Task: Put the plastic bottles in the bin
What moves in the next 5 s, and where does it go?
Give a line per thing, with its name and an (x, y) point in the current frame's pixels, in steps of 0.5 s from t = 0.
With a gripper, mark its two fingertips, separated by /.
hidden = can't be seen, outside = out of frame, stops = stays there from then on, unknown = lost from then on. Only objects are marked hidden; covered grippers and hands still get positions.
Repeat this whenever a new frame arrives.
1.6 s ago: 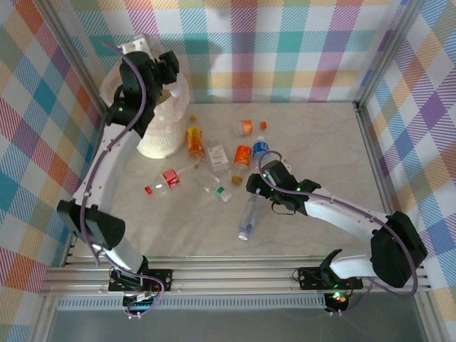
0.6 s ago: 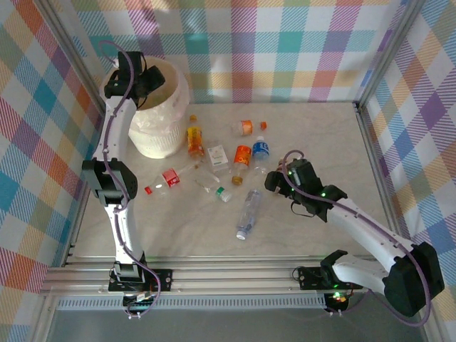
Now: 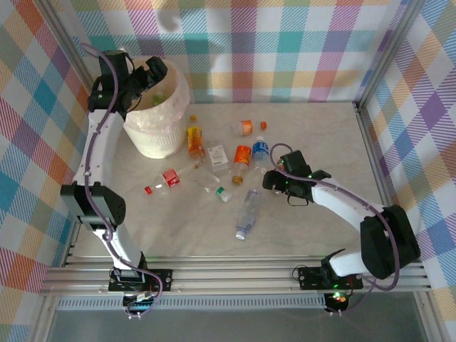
brown coffee bottle: (281, 176) (281, 176) (282, 172) (280, 157) (266, 146) (249, 138) (242, 138) (238, 141) (228, 139) (206, 123) (169, 90)
robot's left gripper: (139, 78)/(161, 65) (150, 81)/(169, 70) (156, 83)/(174, 74) (185, 90)/(203, 84) (224, 112)/(243, 110) (244, 134)/(261, 131) (248, 133)/(256, 131) (244, 133)/(252, 131) (231, 132)/(241, 131) (202, 110)/(215, 109) (151, 70)/(165, 68)
robot's right gripper: (269, 179)/(291, 184) (272, 180)/(288, 185) (275, 180)/(287, 183) (273, 169)/(285, 171) (259, 162)/(269, 161) (243, 154)/(251, 150) (238, 155)/(246, 151) (235, 157)/(250, 150) (250, 152)/(270, 147) (259, 149)/(282, 147) (258, 151)/(282, 149)

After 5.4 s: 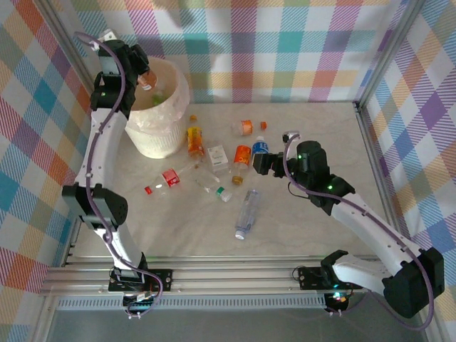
brown coffee bottle: (139, 67) (146, 79) (155, 90) hidden hidden hidden hidden hidden hidden hidden hidden
blue-label water bottle: (261, 155) (261, 155) (261, 155) (261, 155) (261, 155) (261, 155) (261, 155) (261, 155) (263, 155) (274, 154) (272, 149)
robot's left gripper: (123, 55)/(135, 49) (130, 70)/(137, 60) (131, 75)/(138, 57) (127, 76)/(138, 54) (149, 89)/(167, 71) (172, 151)/(193, 137) (164, 169)/(183, 153) (164, 170)/(186, 156) (164, 169)/(185, 154) (168, 169)/(188, 154) (187, 164)/(206, 151)
robot's right gripper: (256, 153)/(278, 152) (256, 156)/(279, 156) (259, 155)/(282, 156) (259, 155)/(282, 156) (259, 152)/(282, 155) (256, 158)/(279, 163) (252, 160)/(272, 161) (254, 160)/(271, 161) (260, 163)/(274, 164) (269, 162)/(283, 164) (264, 157)/(278, 157)

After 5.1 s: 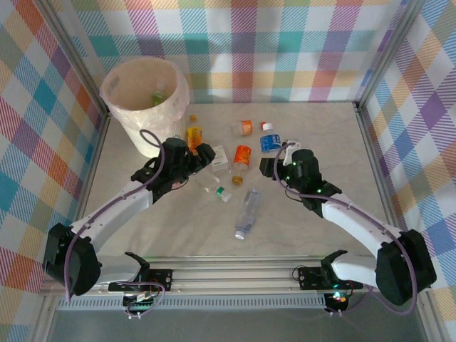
blue-label water bottle: (271, 148) (263, 146) (255, 143) (252, 143) (242, 143) (232, 143) (196, 115) (161, 87) (139, 73) (135, 81) (137, 96)
robot's left gripper: (192, 164)/(212, 151) (230, 148)/(249, 144) (247, 142)/(263, 142) (256, 139)/(264, 139) (248, 141)/(258, 140) (231, 137)/(243, 136) (199, 118)/(213, 118) (152, 78)/(168, 75) (124, 59)/(140, 53) (119, 76)/(134, 70) (114, 81)/(136, 70)
robot's right gripper: (263, 157)/(277, 157) (258, 158)/(270, 155) (247, 157)/(257, 152) (243, 159)/(253, 154) (243, 162)/(260, 153) (258, 150)/(282, 144) (262, 147)/(287, 144) (259, 144)/(283, 142) (257, 145)/(281, 142) (260, 149)/(285, 147) (260, 149)/(284, 148)

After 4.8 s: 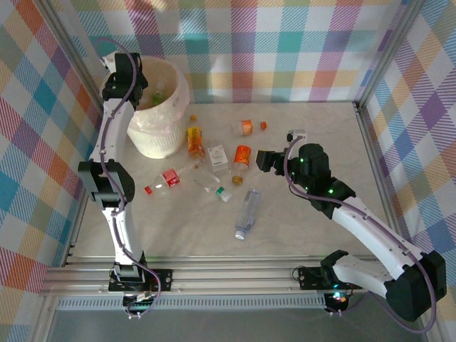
blue-label water bottle: (133, 85) (140, 106) (138, 107) (138, 107) (138, 107) (138, 107) (138, 107) (138, 107) (138, 107) (138, 107) hidden
clear bottle with green neck label: (212, 186) (212, 186) (212, 186) (212, 186) (212, 186) (213, 186) (214, 185) (207, 192) (201, 187) (198, 165) (184, 98)
orange-label bottle with gold cap: (241, 164) (241, 164) (241, 164) (241, 164) (241, 164) (244, 164) (251, 165) (258, 167) (265, 168) (273, 170) (284, 173)
robot's left gripper: (115, 82)/(133, 74) (118, 79)/(142, 66) (133, 77)/(157, 64) (170, 97)/(191, 87) (193, 169)/(215, 158) (196, 181)/(216, 169) (201, 179)/(217, 168) (195, 189)/(213, 178) (196, 188)/(208, 182) (199, 163)/(212, 160) (176, 81)/(192, 77)
robot's right gripper: (260, 149)/(284, 147) (260, 149)/(284, 147) (263, 148)/(287, 148) (260, 150)/(284, 151) (257, 145)/(281, 145) (259, 147)/(282, 148) (262, 149)/(287, 150) (260, 152)/(284, 153) (258, 153)/(282, 154) (261, 155)/(284, 161) (259, 157)/(282, 164)

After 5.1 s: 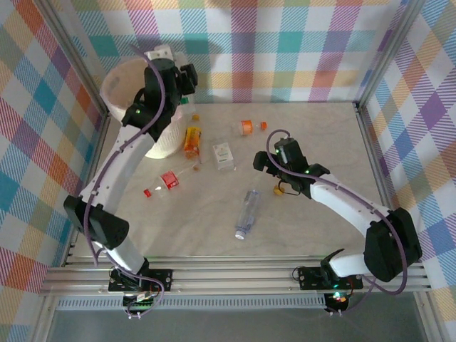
clear bottle with green neck label: (182, 84) (146, 70) (151, 95) stops
orange-label bottle with gold cap: (286, 173) (296, 177) (304, 182) (306, 184) (308, 186) (305, 183) (286, 164) (262, 146) (236, 145) (233, 143) (220, 135)
robot's left gripper: (169, 69)/(186, 66) (132, 52)/(149, 50) (142, 71)/(170, 71) (158, 70)/(184, 67) (206, 102)/(228, 99) (219, 123)/(239, 117) (222, 141)/(240, 136) (234, 135)/(246, 131) (242, 131)/(251, 127) (242, 130)/(250, 128) (221, 122)/(233, 121)
robot's right gripper: (259, 157)/(283, 164) (276, 159)/(299, 168) (291, 173)/(314, 185) (291, 188)/(310, 198) (296, 194)/(309, 201) (295, 192)/(305, 196) (287, 175)/(296, 178) (254, 159)/(261, 158) (233, 161)/(239, 160) (233, 163)/(249, 158) (254, 154)/(278, 149)

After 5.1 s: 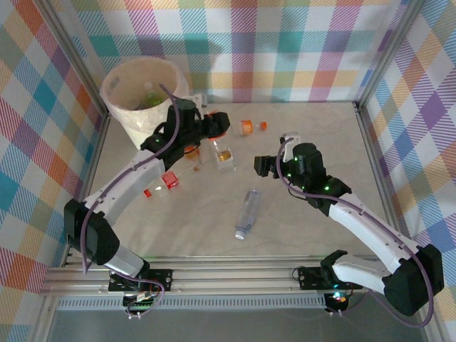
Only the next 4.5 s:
orange-label bottle with gold cap: (217, 134) (175, 88) (151, 66) (153, 79) (155, 98) (155, 103) stops
robot's left gripper: (213, 117)/(226, 116) (164, 72)/(181, 69) (128, 48)/(140, 37) (130, 69)/(136, 47) (125, 75)/(134, 48) (143, 93)/(164, 77) (170, 131)/(193, 123) (189, 161)/(212, 157) (189, 164)/(211, 159) (196, 165)/(217, 161)
robot's right gripper: (258, 155)/(282, 151) (265, 154)/(290, 152) (269, 154)/(295, 152) (270, 155)/(295, 154) (273, 155)/(299, 158) (273, 157)/(297, 162) (262, 176)/(283, 186) (247, 191)/(267, 203) (244, 194)/(261, 203) (245, 189)/(255, 193)

